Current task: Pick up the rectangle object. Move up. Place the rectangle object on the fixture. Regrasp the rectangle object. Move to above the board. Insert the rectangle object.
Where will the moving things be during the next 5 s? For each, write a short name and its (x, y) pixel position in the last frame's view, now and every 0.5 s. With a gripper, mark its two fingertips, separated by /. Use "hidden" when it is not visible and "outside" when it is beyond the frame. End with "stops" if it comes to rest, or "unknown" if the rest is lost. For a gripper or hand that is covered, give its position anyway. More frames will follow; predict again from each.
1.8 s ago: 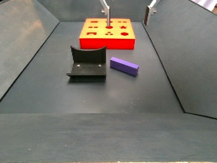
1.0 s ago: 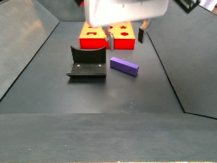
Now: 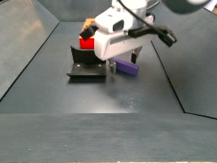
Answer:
purple rectangular block: (124, 66) (125, 66) (126, 66) (128, 62) (129, 50) (128, 36) (125, 24) (122, 14) (110, 12) (98, 11) (89, 13)
gripper: (114, 71)/(132, 63) (119, 71)/(127, 67) (121, 68)/(128, 65) (122, 67)/(129, 64) (122, 55)/(131, 52) (123, 40)/(132, 37) (126, 21)/(136, 19) (113, 18)/(126, 18) (101, 16)/(115, 17) (92, 16)/(105, 17) (82, 16)/(95, 17)

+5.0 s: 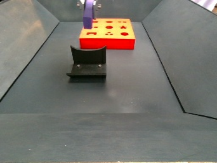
purple rectangular block: (89, 13) (89, 16) (88, 19) (88, 30) (88, 45) (88, 58) stops
gripper: (82, 16)/(95, 17) (80, 15)/(93, 16) (80, 15)/(93, 15) (82, 34)/(94, 33) (82, 53)/(93, 53) (75, 54)/(99, 53) (71, 38)/(98, 36) (69, 19)/(97, 17) (72, 5)/(99, 2) (71, 7)/(99, 3) (71, 8)/(100, 4)

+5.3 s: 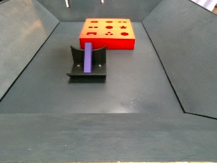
purple rectangular block: (88, 58) (88, 58) (88, 58) (88, 58) (88, 58) (88, 57) (89, 57) (89, 49) (90, 32) (90, 14) (90, 3)
gripper: (71, 7)/(100, 4) (71, 5)/(101, 4) (70, 4)/(101, 2) (74, 23)/(103, 20) (77, 43)/(103, 40) (77, 55)/(102, 53) (77, 55)/(101, 53) (84, 47)/(95, 45) (83, 28)/(96, 27) (82, 5)/(96, 4) outside

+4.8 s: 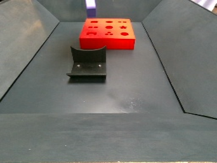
purple rectangular block: (90, 3) hidden hidden hidden hidden hidden hidden (102, 2) (94, 8) (95, 11) (95, 11)
gripper: outside outside outside outside outside outside outside outside (92, 0)/(95, 3) (93, 5)/(94, 8) (94, 6)/(94, 9)

